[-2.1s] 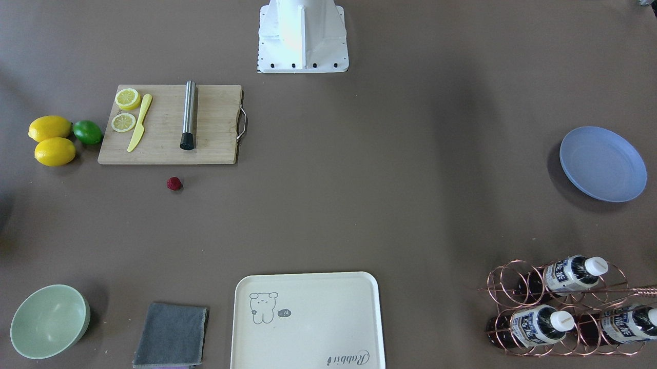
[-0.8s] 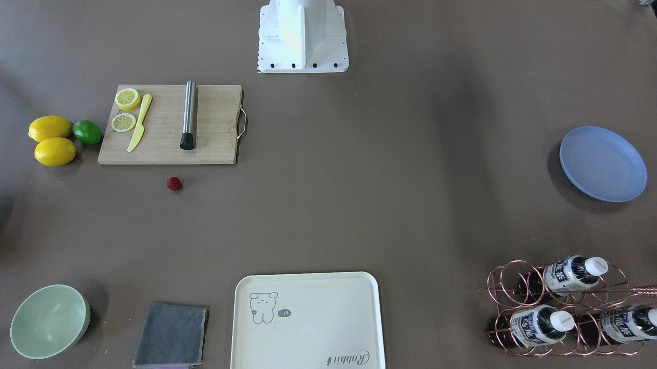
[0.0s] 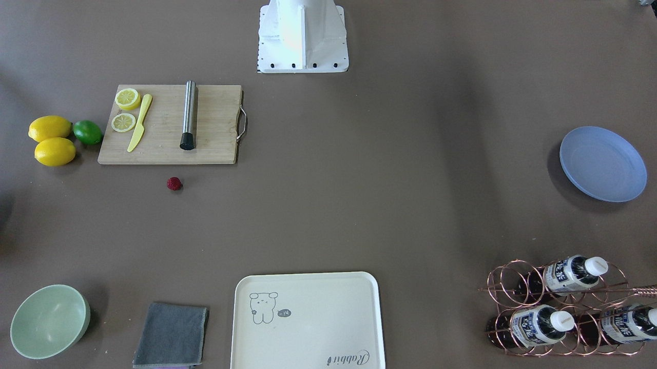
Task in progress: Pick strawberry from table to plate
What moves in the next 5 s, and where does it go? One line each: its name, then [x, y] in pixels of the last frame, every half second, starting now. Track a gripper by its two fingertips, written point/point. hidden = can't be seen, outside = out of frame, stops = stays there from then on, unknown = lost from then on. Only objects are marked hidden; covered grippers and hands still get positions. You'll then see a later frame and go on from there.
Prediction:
blue plate: [603, 164] [603, 164] [603, 164] [603, 164] [603, 164] [603, 164] [603, 164] [601, 164] [555, 162] [500, 159] [443, 157]
robot's left gripper: outside outside outside outside/[650, 160] outside/[642, 166] outside/[635, 166] [654, 171]/[630, 168] [647, 172]/[634, 170] [631, 170]/[630, 170] [586, 166]/[585, 166] [489, 162]/[489, 162]

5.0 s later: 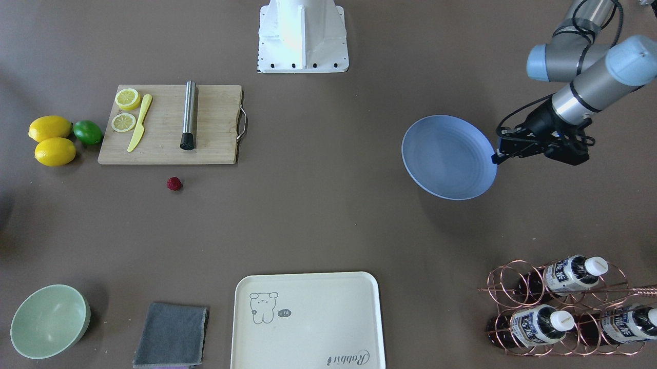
blue plate: [449, 157] [362, 158] [318, 154] [302, 148] stops
red strawberry: [174, 183] [174, 183] [174, 183] [174, 183] [174, 183] [174, 183] [174, 183] [174, 183] [207, 172] [247, 159] [286, 145]
robot's left gripper: [497, 162]/[496, 161] [399, 162]/[398, 162] [356, 151]/[355, 151] [344, 147]/[343, 146] [356, 148]/[334, 145] [388, 157]/[360, 155] [447, 171]/[416, 167] [459, 172]/[427, 167] [460, 172]/[428, 167] [507, 175]/[474, 170] [552, 182]/[517, 176]
robot's right gripper: outside outside outside outside outside [87, 173]/[46, 186] [176, 175]/[140, 183] [185, 178]/[154, 184] [182, 179]/[170, 182] [231, 170]/[219, 172] [296, 142]/[284, 144]

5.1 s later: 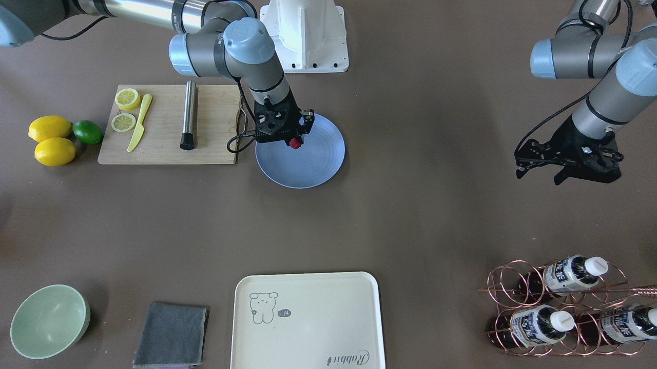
robot's left gripper: [553, 182]/[518, 176] [555, 181]/[519, 175] [555, 181]/[519, 175] [574, 177]/[534, 173] [645, 175]/[599, 172] outside/[650, 151] outside stops
robot's right gripper: [299, 141]/[288, 142] [302, 142]/[290, 144] [310, 139]/[281, 142] [271, 152]/[234, 156] [117, 175]/[72, 186] outside outside stops

